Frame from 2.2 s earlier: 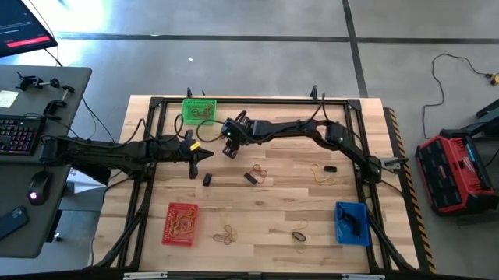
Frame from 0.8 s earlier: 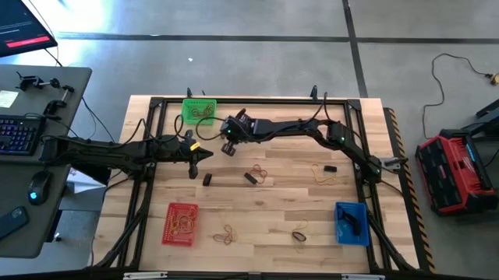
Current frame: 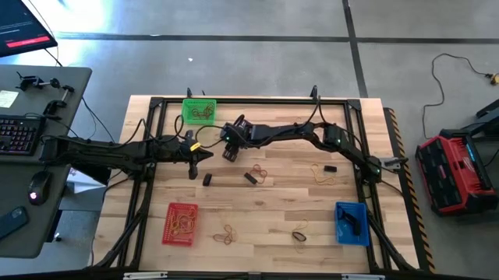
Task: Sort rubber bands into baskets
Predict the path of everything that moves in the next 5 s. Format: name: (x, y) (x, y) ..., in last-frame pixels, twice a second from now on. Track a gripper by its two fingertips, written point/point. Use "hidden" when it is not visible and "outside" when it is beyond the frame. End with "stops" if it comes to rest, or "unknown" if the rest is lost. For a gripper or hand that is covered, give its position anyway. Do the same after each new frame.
robot's left gripper: (213, 155)/(213, 155) (213, 155)/(213, 155) (213, 155)/(213, 155) (213, 155)/(213, 155) (213, 155)/(213, 155) (213, 150)/(213, 152) (213, 143)/(215, 150) (216, 144)/(218, 150) (218, 151)/(218, 151) (217, 149)/(217, 149) (213, 148)/(213, 148)
robot's right gripper: (229, 144)/(233, 136) (230, 146)/(231, 143) (229, 143)/(229, 143) (228, 141)/(228, 141) (226, 134)/(226, 134) (224, 132)/(224, 132) (220, 142)/(220, 142) (218, 149)/(218, 149) (217, 150)/(217, 150) (217, 151)/(217, 151) (227, 146)/(227, 146)

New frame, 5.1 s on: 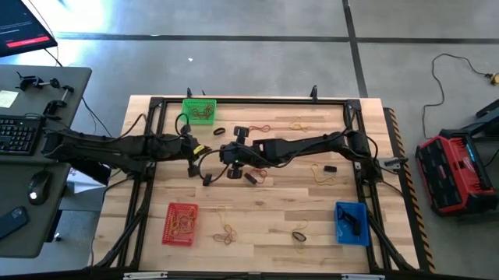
yellow rubber band: (212, 156) (205, 161) (194, 185) (185, 207) (183, 219) (184, 222) (185, 222) hidden (185, 222) stops
robot's left gripper: (211, 149)/(211, 149) (204, 157)/(204, 157) (193, 187)/(193, 187) (183, 205)/(183, 205) (180, 219)/(180, 219) (179, 218)/(178, 223) (177, 218)/(176, 224) (200, 222)/(199, 228) (212, 220)/(211, 227) (217, 228)/(215, 235) (218, 231)/(217, 238)
robot's right gripper: (226, 148)/(226, 148) (231, 156)/(231, 156) (248, 160)/(248, 160) stops

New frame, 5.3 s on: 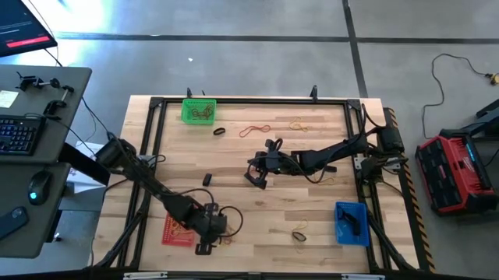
brown rubber band: (224, 236) (224, 236) (223, 234) (222, 232) (221, 230) hidden hidden (206, 108) (204, 110) stops
robot's left gripper: (218, 233)/(217, 239) (219, 232)/(218, 239) (219, 235)/(219, 236) (216, 234)/(216, 234) (214, 213)/(214, 213) (212, 169)/(212, 169) (201, 120)/(201, 120) (191, 93)/(191, 93) (197, 98)/(197, 98) (196, 98)/(196, 98) (198, 107)/(198, 107)

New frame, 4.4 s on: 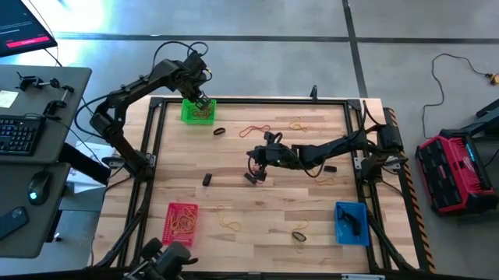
robot's left gripper: (196, 98)/(196, 98) (197, 105)/(197, 105) (200, 109)/(200, 109) (200, 109)/(201, 110) (207, 103)/(210, 107) (234, 108)/(235, 112) (241, 129)/(242, 131) (245, 148)/(245, 150) (247, 171)/(247, 171) (230, 197)/(230, 197) (226, 209)/(225, 210)
robot's right gripper: (247, 153)/(247, 153) (247, 153)/(247, 153) (250, 145)/(250, 145) stops

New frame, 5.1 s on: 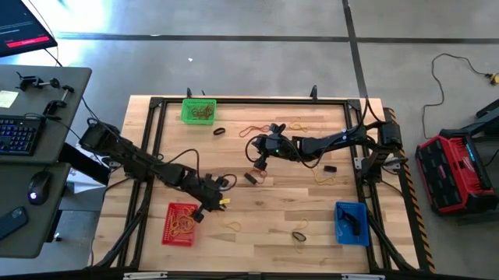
yellow rubber band: (228, 220) (228, 220) (228, 220) (229, 219) (225, 214) (207, 210) (193, 217) (189, 221) stops
robot's left gripper: (226, 209)/(224, 211) (226, 206)/(224, 210) (225, 207)/(224, 208) (226, 206)/(226, 206) (223, 198)/(223, 198) (200, 201)/(200, 201) (190, 210)/(190, 210) (190, 216)/(190, 216) (189, 221)/(189, 221) (188, 218)/(187, 222) (189, 216)/(189, 216)

